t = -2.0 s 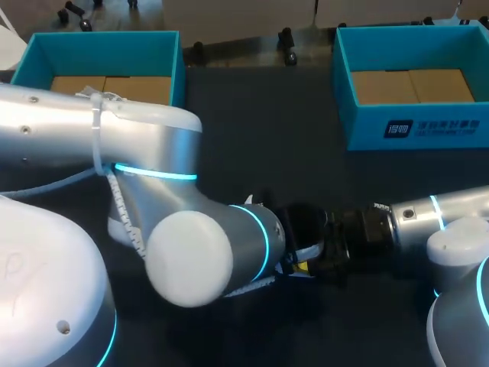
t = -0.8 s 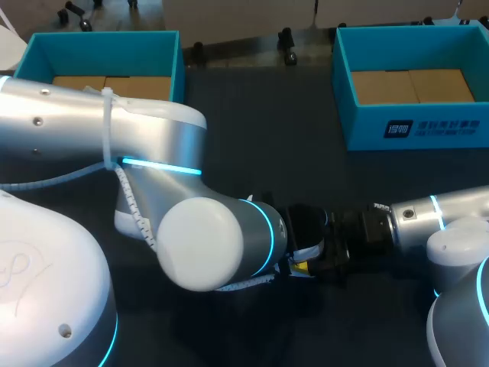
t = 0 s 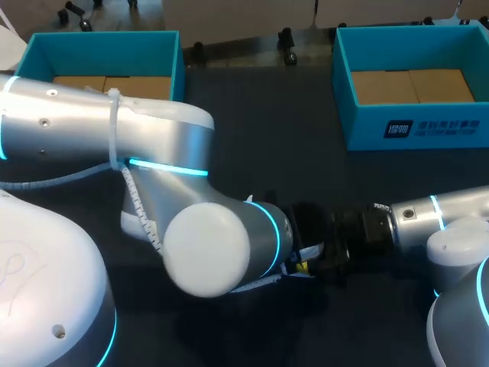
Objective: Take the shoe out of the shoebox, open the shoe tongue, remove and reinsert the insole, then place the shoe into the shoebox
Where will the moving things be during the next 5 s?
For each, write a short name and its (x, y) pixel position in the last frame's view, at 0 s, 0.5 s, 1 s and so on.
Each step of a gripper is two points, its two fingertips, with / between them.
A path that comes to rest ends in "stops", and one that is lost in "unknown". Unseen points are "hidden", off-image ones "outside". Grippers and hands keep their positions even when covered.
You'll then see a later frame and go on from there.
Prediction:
black and blue insole: (269, 238) (269, 238) (269, 238) (269, 238) (269, 238) (270, 237) (273, 236) (276, 235) stops
robot's left gripper: (297, 227)/(297, 228) (289, 236)/(289, 237) (282, 234)/(287, 252) (291, 233)/(298, 250) (297, 230)/(304, 245) (297, 225)/(303, 238) (301, 229)/(302, 232) (307, 225)/(308, 228) (308, 219)/(313, 229) (294, 225)/(300, 239) (291, 229)/(297, 246)

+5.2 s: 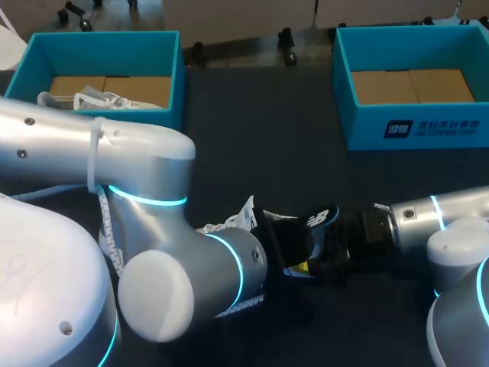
black and blue insole: (279, 234) (279, 234) (279, 234) (279, 230) (289, 227) (298, 217) (307, 205) (315, 187) (308, 168) (295, 154) (296, 133)
robot's left gripper: (292, 228)/(298, 244) (294, 227)/(300, 241) (297, 227)/(302, 239) (300, 226)/(301, 228) (309, 218)/(310, 220) (321, 213)/(322, 215) (334, 197)/(335, 199) (344, 165)/(345, 167) (335, 145)/(336, 146) (314, 141)/(315, 142) (315, 103)/(316, 103)

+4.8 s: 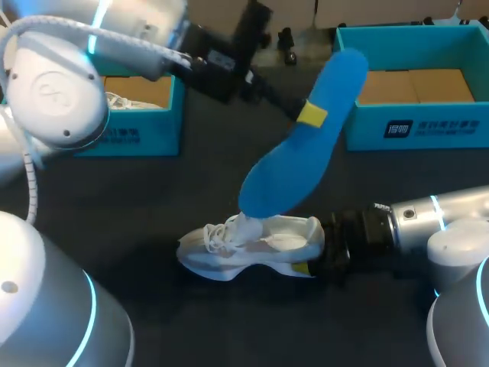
black and blue insole: (302, 140) (284, 120) (267, 101) (250, 87) (239, 97) (234, 103) stops
robot's left gripper: (323, 116)/(323, 116) (289, 76)/(289, 76) (274, 76)/(274, 76) (251, 60)/(251, 61) (238, 69)/(237, 69) (238, 77)/(238, 78) stops
robot's right gripper: (291, 266)/(289, 236) (291, 266)/(289, 236) (291, 266)/(289, 236) (291, 266)/(289, 236) (291, 266)/(289, 236) (292, 268)/(289, 234) (303, 271)/(302, 237) (314, 257)/(316, 228) (307, 247)/(313, 218) (303, 246)/(312, 217) (296, 251)/(305, 221)

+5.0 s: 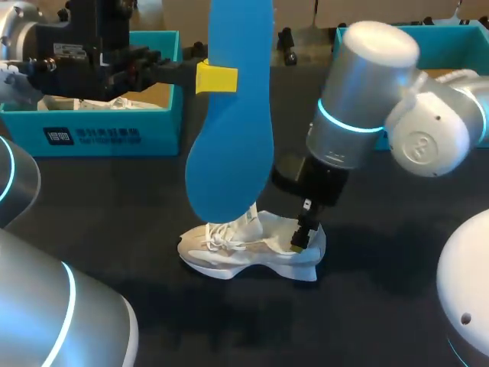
white sneaker: (254, 246) (254, 246) (254, 246) (254, 246) (254, 245) (251, 238) (252, 231) (257, 231) (264, 238) (268, 240) (272, 239)
robot's right gripper: (296, 251)/(305, 221) (293, 244)/(300, 213) (287, 236)/(293, 205) (281, 242)/(287, 213) (281, 237)/(283, 230) (280, 230)/(281, 229) (282, 231)/(283, 230) (288, 235)/(289, 234) (286, 255)/(288, 255) (289, 257)/(290, 257) (290, 258)/(292, 258)

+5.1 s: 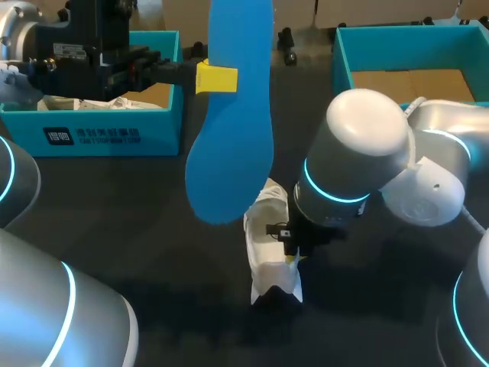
black and blue insole: (233, 105) (233, 105) (233, 105) (233, 105) (233, 105) (233, 105) (233, 105) (238, 93) (248, 76) (248, 85) (248, 96)
robot's left gripper: (237, 79)/(237, 79) (237, 79)/(237, 79) (237, 79)/(237, 79) (237, 79)/(237, 79) (237, 79)/(237, 79) (237, 79)/(237, 79) (237, 79)/(237, 79) (240, 71)/(239, 72) (247, 63)/(247, 65) (246, 86)/(245, 89) (244, 97)/(244, 100)
robot's right gripper: (291, 258)/(293, 258) (289, 262)/(291, 263) (274, 259)/(300, 261) (274, 242)/(312, 245) (298, 234)/(332, 240) (317, 206)/(342, 219) (343, 189)/(356, 207) (346, 185)/(360, 203) stops

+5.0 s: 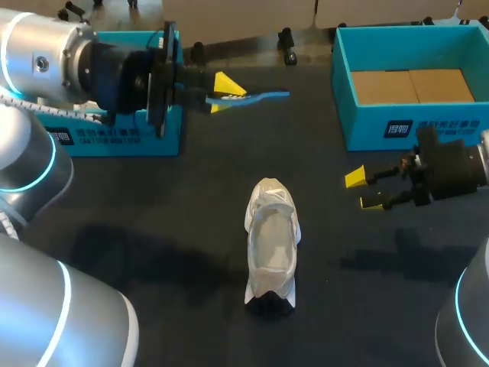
black and blue insole: (248, 96) (248, 102) (248, 125) (247, 148) (246, 163) (248, 168) (251, 174) stops
robot's left gripper: (244, 97)/(244, 100) (245, 108)/(244, 110) (248, 144)/(248, 146) (247, 153)/(247, 155) (245, 179)/(245, 180) (248, 182)/(248, 183) (252, 188)/(252, 189) stops
robot's right gripper: (347, 185)/(361, 203) (347, 185)/(361, 203) (347, 185)/(361, 204) (347, 185)/(361, 204) (347, 185)/(361, 204) (347, 185)/(361, 204) (348, 180)/(361, 200) (341, 156)/(354, 180) (325, 138)/(337, 163) (301, 132)/(314, 155) (295, 133)/(307, 159)

